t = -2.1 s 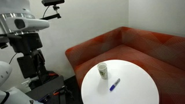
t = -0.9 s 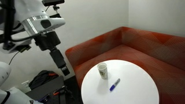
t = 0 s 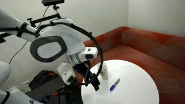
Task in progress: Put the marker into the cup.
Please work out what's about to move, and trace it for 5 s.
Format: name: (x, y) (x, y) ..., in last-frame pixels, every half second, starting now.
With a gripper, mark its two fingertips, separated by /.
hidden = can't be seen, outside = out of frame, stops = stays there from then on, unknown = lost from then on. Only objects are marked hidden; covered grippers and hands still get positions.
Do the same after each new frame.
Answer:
gripper: (97, 89)/(88, 81) (103, 93)/(93, 85) (104, 91)/(94, 84) (110, 90)/(99, 84) (115, 92)/(105, 86) (117, 92)/(107, 86) (118, 88)/(109, 83) (120, 88)/(111, 83) (121, 87)/(113, 82) (120, 85)/(117, 84) (120, 85)/(118, 84)

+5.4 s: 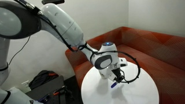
gray marker with blue cap: (117, 82) (114, 74) (112, 67) (109, 63) (107, 60) (107, 57) (106, 54) (106, 52) (106, 51) (105, 51) (101, 50)
gripper: (120, 82)/(118, 81) (118, 74)/(116, 73) (115, 67)/(113, 66) (112, 63)/(110, 62) (110, 62)/(109, 61) (110, 57)/(109, 57) (109, 54)/(108, 53) (109, 52)/(107, 51) (106, 51)/(104, 51) (106, 51)/(104, 51) (103, 46)/(101, 46)

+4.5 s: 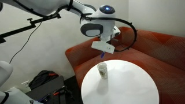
gray marker with blue cap: (105, 51) (101, 50) (97, 49) (95, 49) (94, 49) (96, 50) (97, 52) (98, 55) (99, 57) (99, 58) (101, 67)
gripper: (106, 51)/(104, 50) (103, 46)/(101, 46) (98, 46)/(97, 47) (94, 47)/(92, 47) (94, 48)/(93, 48) (96, 49)/(94, 50) (97, 51)/(96, 52) (98, 54)/(97, 55) (99, 56)/(98, 56) (99, 57)/(98, 58) (100, 58)/(98, 59)

